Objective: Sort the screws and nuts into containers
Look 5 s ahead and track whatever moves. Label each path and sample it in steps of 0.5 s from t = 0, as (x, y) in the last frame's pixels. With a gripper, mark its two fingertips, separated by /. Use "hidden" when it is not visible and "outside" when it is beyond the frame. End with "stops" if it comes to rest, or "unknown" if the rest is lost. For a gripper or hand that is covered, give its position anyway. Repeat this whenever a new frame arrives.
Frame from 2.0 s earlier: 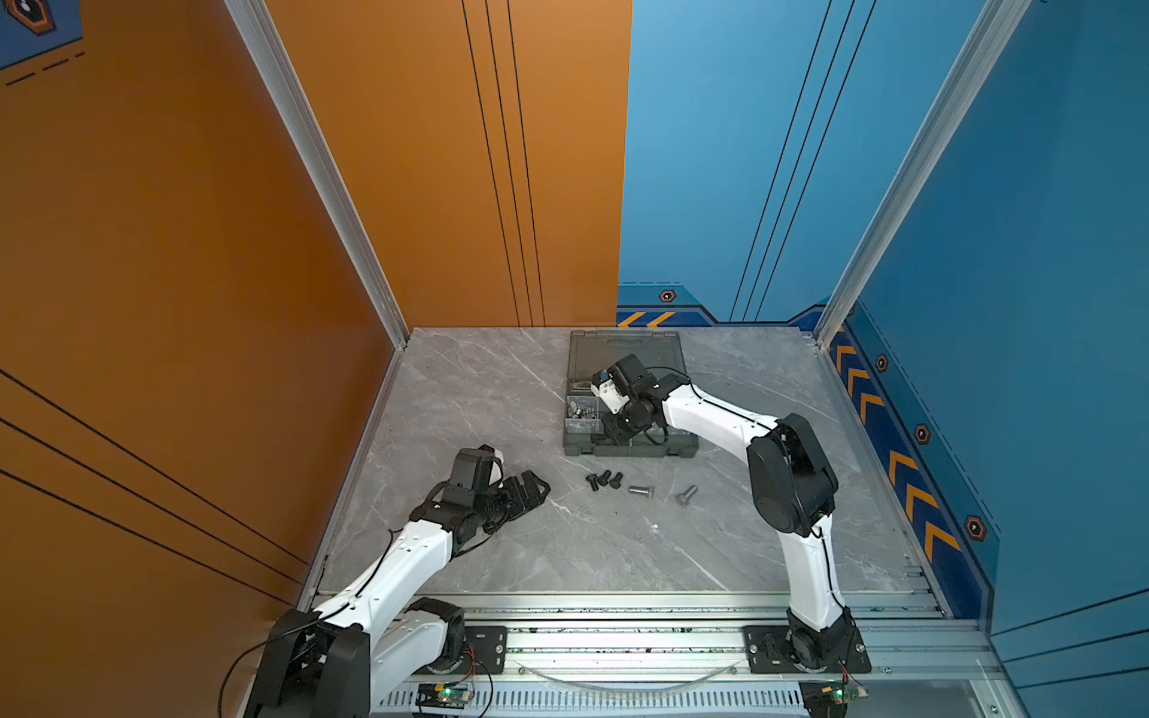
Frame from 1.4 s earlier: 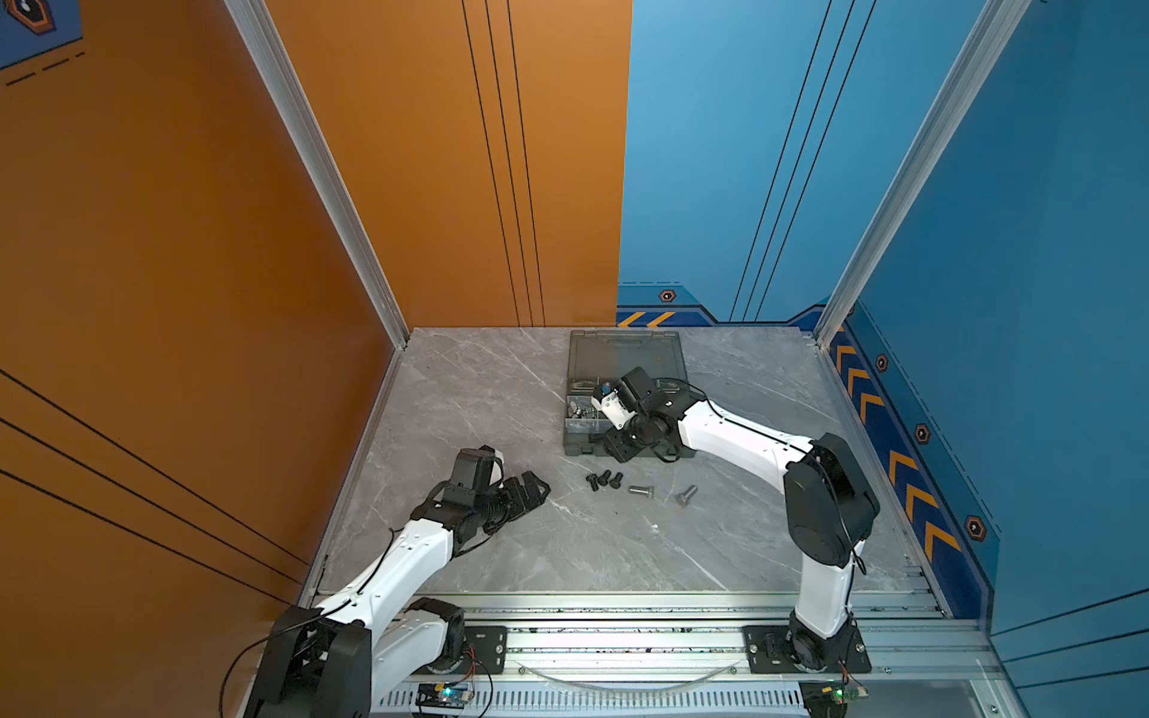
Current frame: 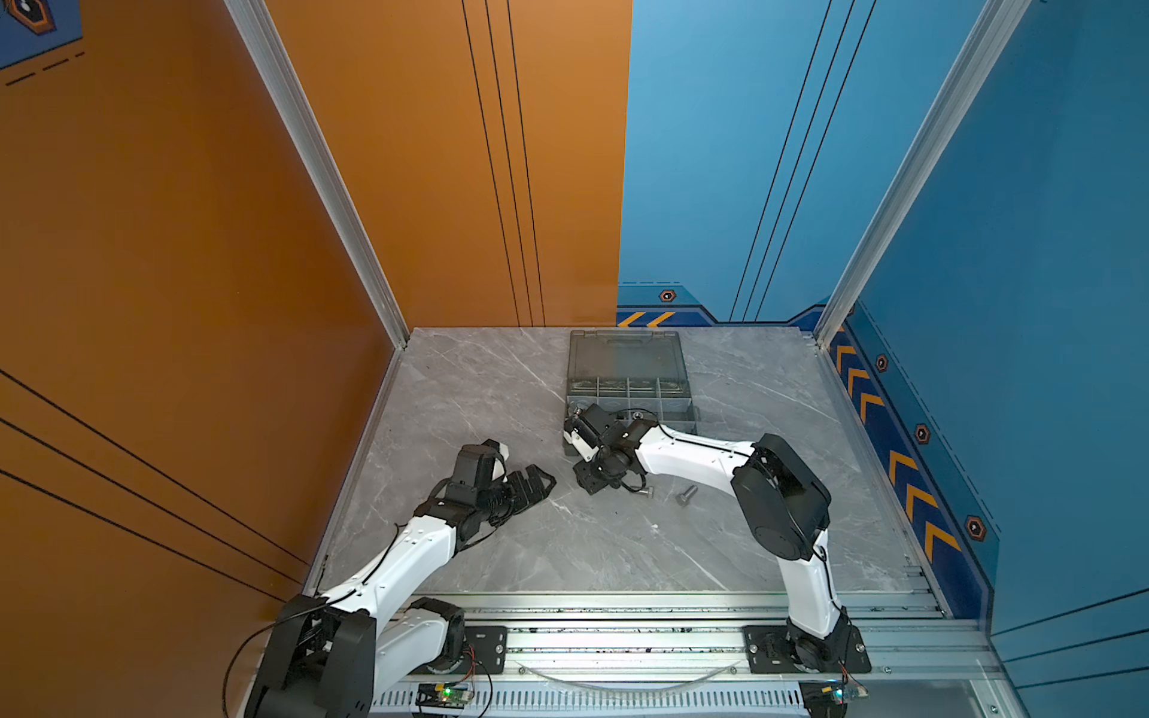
robot's right gripper: (580, 483)/(595, 472) (581, 484)/(595, 474) (585, 482)/(592, 477) (589, 462)/(596, 457) (595, 423)/(603, 418) (611, 428)/(618, 423) (609, 436)/(622, 426) (610, 432)/(626, 421) (594, 472)/(613, 463) (590, 489)/(609, 482) (590, 489)/(608, 485)

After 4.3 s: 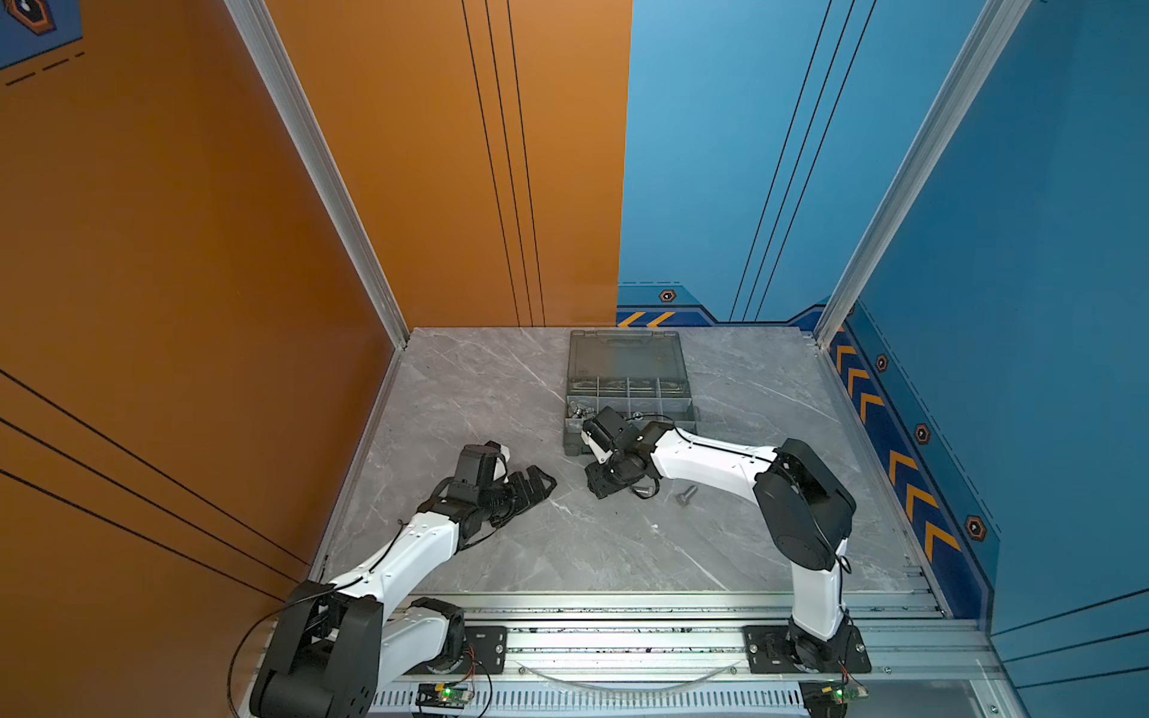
robot's left gripper: (524, 503)/(555, 483) (524, 503)/(555, 482) (524, 503)/(555, 482) (524, 503)/(555, 483) (524, 503)/(555, 482) (524, 499)/(554, 479) (524, 499)/(554, 479) (524, 499)/(554, 479) (524, 500)/(555, 479) (553, 484)/(589, 476) (588, 474)/(621, 475)
robot's right gripper: (590, 487)/(609, 479) (589, 490)/(609, 485) (595, 487)/(607, 484) (600, 483)/(609, 481) (606, 426)/(613, 422) (604, 430)/(611, 425) (606, 435)/(612, 430) (605, 435)/(618, 425) (611, 438)/(630, 428) (636, 458)/(656, 453) (669, 452)/(690, 449)

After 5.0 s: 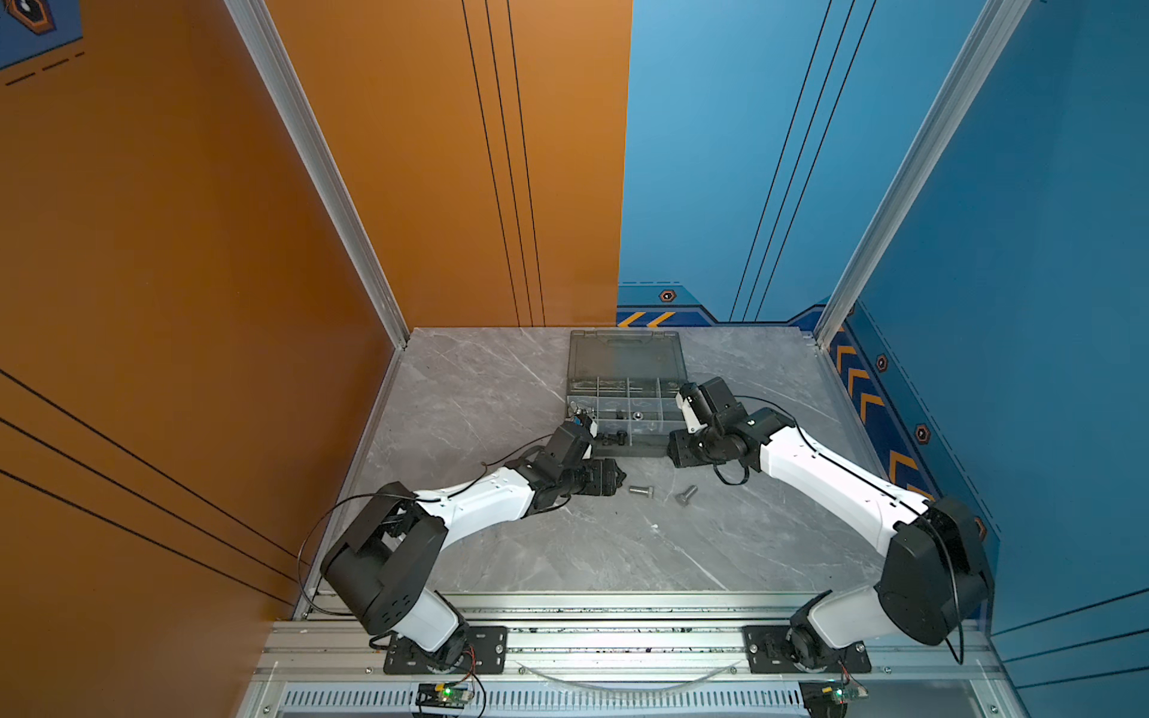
robot's left gripper: (588, 474)/(621, 475) (601, 474)/(627, 478) (613, 472)/(633, 475) (613, 477)/(632, 482) (613, 480)/(624, 483) (613, 479)/(621, 482) (592, 434)/(601, 435) (581, 435)/(590, 435) (581, 430)/(590, 430) (579, 431)/(592, 432) (575, 422)/(608, 424)

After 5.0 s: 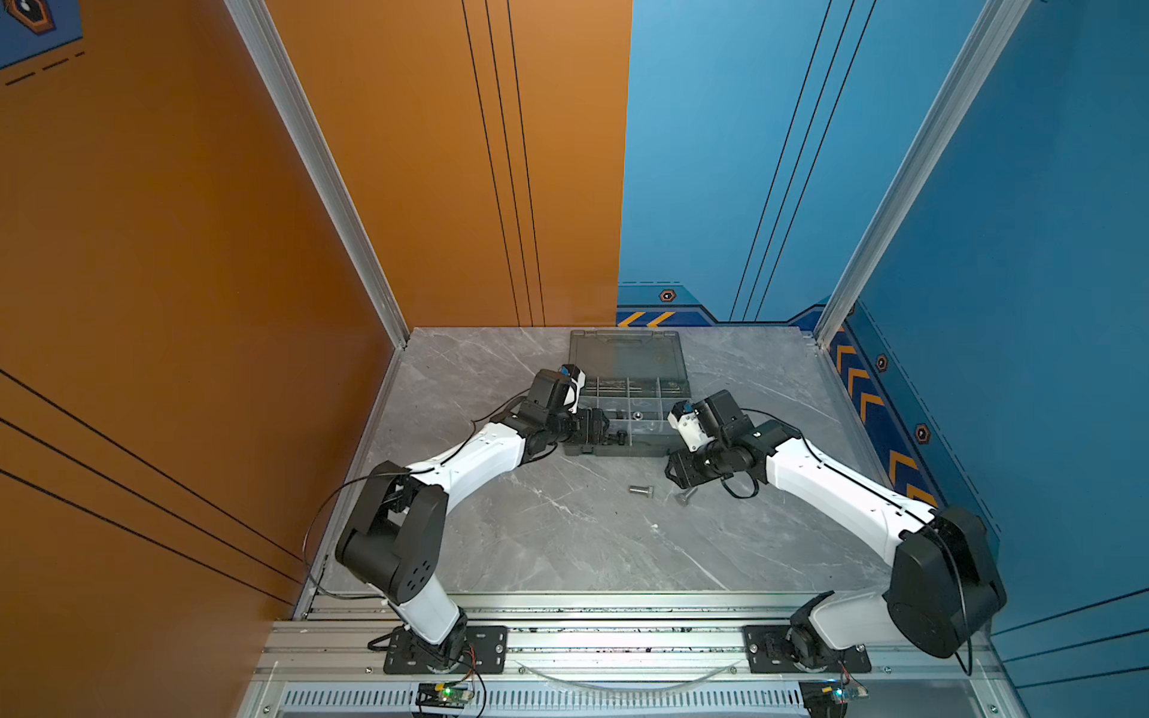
silver bolt: (641, 490) (641, 490) (641, 490) (641, 490) (641, 490) (641, 490) (639, 483) (648, 433) stops
robot's left gripper: (575, 422)/(608, 424) (573, 447)/(609, 447) (558, 459)/(592, 454) stops
robot's right gripper: (667, 474)/(687, 467) (652, 501)/(668, 487) (637, 492)/(651, 477) (639, 500)/(651, 487) (639, 500)/(649, 490) (643, 497)/(647, 494) (641, 490)/(645, 485) (648, 435)/(654, 431) (653, 437)/(659, 433) (656, 435)/(662, 431) (653, 437)/(667, 428)

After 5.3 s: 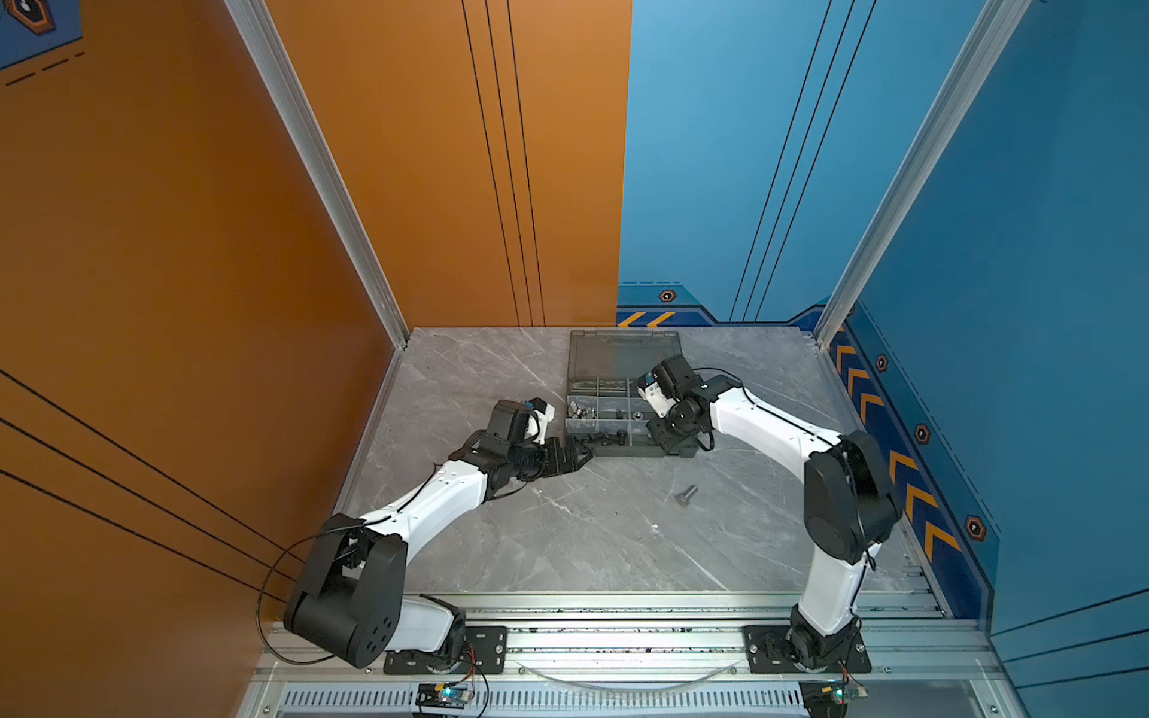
silver bolt: (686, 494) (686, 494) (686, 494) hidden hidden hidden hidden hidden hidden (682, 443) (679, 441)
robot's right gripper: (654, 439)/(673, 426) (674, 454)/(707, 451) (679, 469)/(709, 480) (673, 483)/(701, 496) (671, 492)/(697, 506) (674, 500)/(691, 510) (680, 503)/(690, 509) (691, 503)/(703, 506) (690, 479)/(701, 478) (680, 441)/(689, 435) (679, 431)/(687, 424)

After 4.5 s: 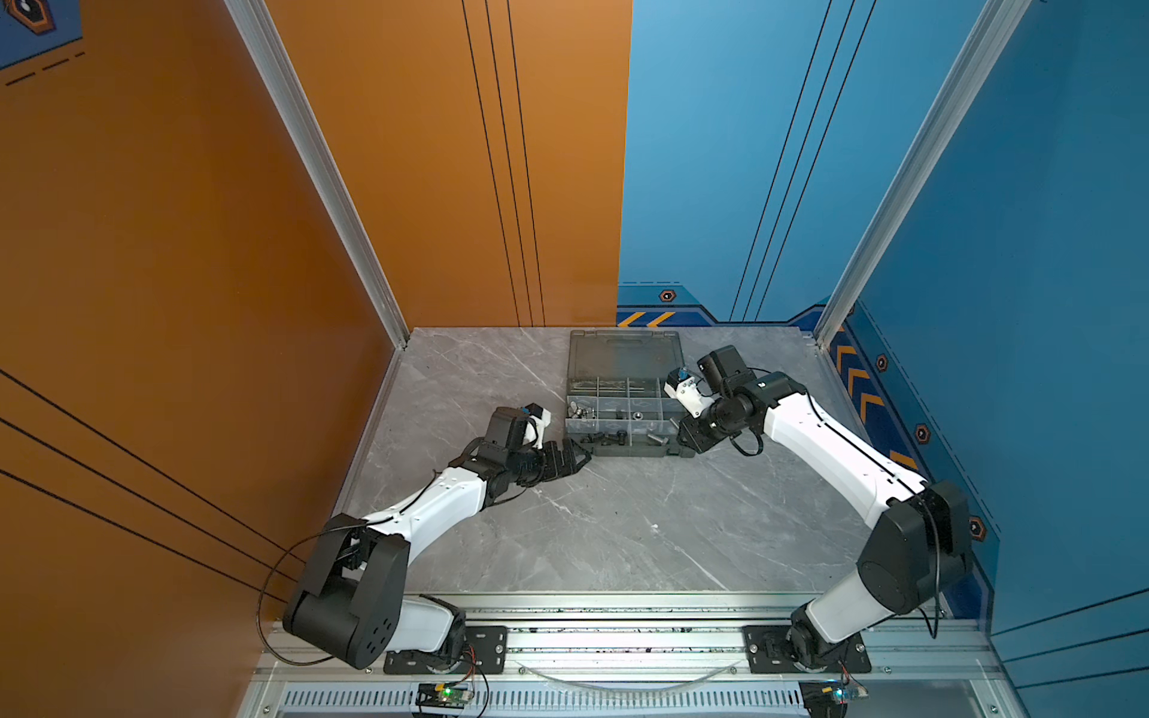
robot's left gripper: (558, 467)/(589, 456) (560, 466)/(591, 454) (561, 466)/(591, 455) (561, 467)/(592, 455) (561, 467)/(592, 456) (562, 467)/(593, 456) (561, 469)/(592, 458) (538, 452)/(573, 441) (480, 425)/(520, 415) (431, 428)/(474, 417) (427, 438)/(468, 426)
robot's right gripper: (680, 441)/(689, 435) (679, 431)/(687, 424) (677, 440)/(684, 433) (674, 439)/(681, 433) (674, 439)/(682, 433) (674, 440)/(682, 433) (673, 439)/(684, 430) (696, 410)/(711, 402) (732, 406)/(751, 404) (751, 418)/(770, 419) (746, 422)/(767, 423)

